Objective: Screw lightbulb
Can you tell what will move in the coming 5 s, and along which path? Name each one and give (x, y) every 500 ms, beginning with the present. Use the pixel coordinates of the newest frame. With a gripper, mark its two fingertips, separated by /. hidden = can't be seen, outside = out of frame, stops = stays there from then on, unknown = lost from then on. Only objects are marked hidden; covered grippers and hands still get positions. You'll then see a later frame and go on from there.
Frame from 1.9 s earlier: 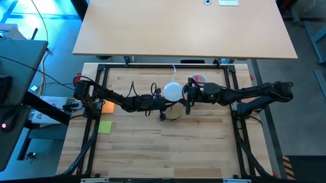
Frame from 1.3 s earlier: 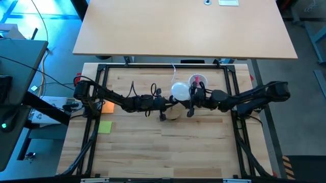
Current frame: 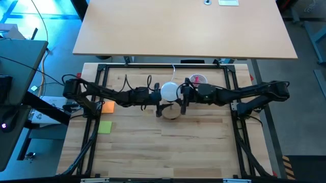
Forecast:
white light bulb: (170, 92) (169, 91) (172, 89) (173, 87) stops
robot's left gripper: (172, 96)/(173, 104) (173, 97)/(174, 103) (172, 94)/(174, 100) (172, 92)/(175, 101) (170, 91)/(170, 103) (173, 91)/(171, 101) (173, 93)/(173, 99) (172, 92)/(174, 98) (172, 92)/(175, 99) (166, 91)/(168, 99) (160, 90)/(163, 99)
robot's right gripper: (168, 97)/(169, 92) (169, 96)/(170, 91) (170, 95)/(172, 90) (169, 93)/(171, 89) (169, 94)/(171, 90) (168, 94)/(170, 89) (169, 93)/(171, 89) (171, 92)/(173, 88) stops

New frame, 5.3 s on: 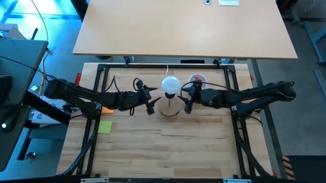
robot's left gripper: (157, 88)/(160, 96) (156, 89)/(158, 95) (155, 85)/(155, 86) (155, 90)/(155, 90) (156, 91)/(156, 91) (156, 90)/(156, 90) (156, 90)/(156, 90) (156, 90)/(156, 90) (155, 88)/(155, 88) (163, 90)/(163, 90) (160, 85)/(160, 85)
robot's right gripper: (178, 95)/(181, 89) (184, 94)/(186, 90) (190, 77)/(190, 77) (185, 75)/(185, 75) (184, 77)/(184, 77) (184, 78)/(184, 78) (183, 78)/(183, 78) (183, 79)/(183, 79) (183, 82)/(183, 82) stops

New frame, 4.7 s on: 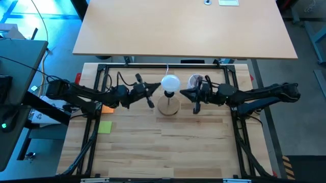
robot's left gripper: (161, 83)/(161, 83) (161, 87)/(161, 87) (159, 79)/(159, 79) (159, 83)/(159, 83) (157, 78)/(157, 78) (159, 78)/(159, 78) (159, 81)/(159, 81) (156, 74)/(156, 74) (159, 80)/(159, 80) (159, 82)/(159, 82) (157, 75)/(157, 75)
robot's right gripper: (180, 91)/(180, 91) (180, 82)/(180, 82) (180, 95)/(180, 95) (180, 82)/(180, 82) (183, 84)/(183, 84) (178, 90)/(178, 90) (181, 80)/(181, 80) (179, 92)/(179, 92) (179, 87)/(179, 87) (181, 80)/(181, 80) (177, 92)/(177, 92)

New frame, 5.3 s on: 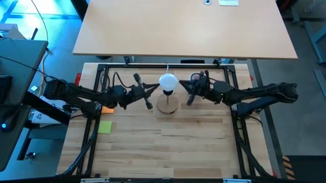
robot's left gripper: (160, 84)/(160, 84) (157, 75)/(157, 75) (159, 78)/(159, 78) (158, 80)/(158, 80) (156, 73)/(156, 73) (159, 81)/(159, 81) (159, 82)/(159, 82) (158, 75)/(158, 75) (158, 80)/(158, 80) (154, 75)/(154, 75) (157, 73)/(157, 73)
robot's right gripper: (180, 81)/(180, 81) (180, 86)/(180, 86) (177, 89)/(177, 89) (181, 80)/(181, 80) (177, 93)/(177, 93) (175, 87)/(175, 87) (181, 80)/(181, 80) (174, 96)/(174, 96) (177, 83)/(177, 83) (181, 81)/(181, 81) (175, 93)/(175, 93)

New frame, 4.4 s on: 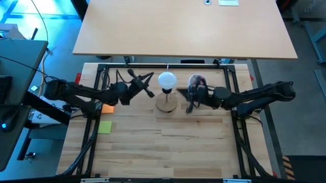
robot's left gripper: (154, 73)/(154, 73) (158, 76)/(158, 76) (158, 80)/(158, 80) (156, 72)/(156, 72) (157, 75)/(157, 75) (154, 76)/(154, 76) (159, 76)/(159, 76) (156, 75)/(156, 75) (157, 72)/(157, 72) (159, 79)/(159, 79) (156, 75)/(156, 75)
robot's right gripper: (177, 89)/(177, 89) (175, 88)/(175, 88) (179, 79)/(179, 79) (175, 90)/(175, 90) (173, 85)/(173, 85) (179, 81)/(179, 81) (174, 86)/(174, 86) (181, 79)/(181, 79) (174, 92)/(174, 92) (178, 80)/(178, 80) (179, 85)/(179, 85)

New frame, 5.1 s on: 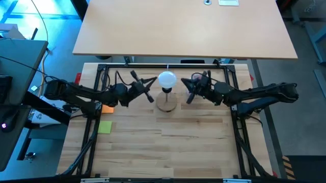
robot's left gripper: (157, 77)/(157, 77) (157, 74)/(157, 74) (157, 79)/(157, 79) (158, 73)/(158, 73) (158, 73)/(158, 73) (155, 91)/(155, 91) (156, 118)/(156, 118) (153, 78)/(153, 78) (157, 74)/(157, 74) (159, 82)/(159, 82) (156, 76)/(156, 76)
robot's right gripper: (182, 79)/(182, 79) (175, 94)/(175, 94) (178, 81)/(178, 81) (173, 90)/(173, 90) (178, 93)/(178, 93) (185, 93)/(185, 93) (173, 114)/(173, 114) (176, 91)/(176, 91) (176, 83)/(176, 83) (176, 76)/(176, 76) (180, 81)/(180, 81)

